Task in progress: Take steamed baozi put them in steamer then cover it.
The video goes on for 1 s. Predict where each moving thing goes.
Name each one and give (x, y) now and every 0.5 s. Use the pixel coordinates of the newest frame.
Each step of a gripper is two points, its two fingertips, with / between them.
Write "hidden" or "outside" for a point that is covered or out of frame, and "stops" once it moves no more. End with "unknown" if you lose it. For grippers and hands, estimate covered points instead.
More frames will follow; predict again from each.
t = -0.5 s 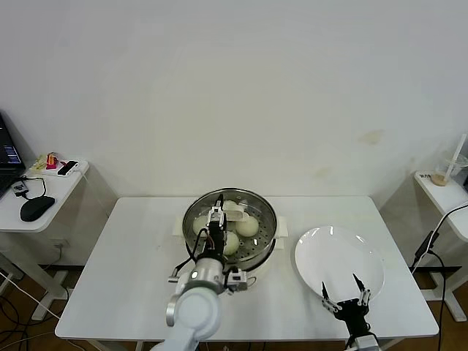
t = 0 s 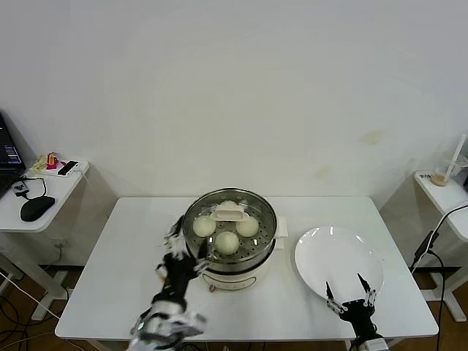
robot's left gripper: (185, 215)/(208, 236) (134, 250)/(171, 257) (108, 274)/(144, 273)

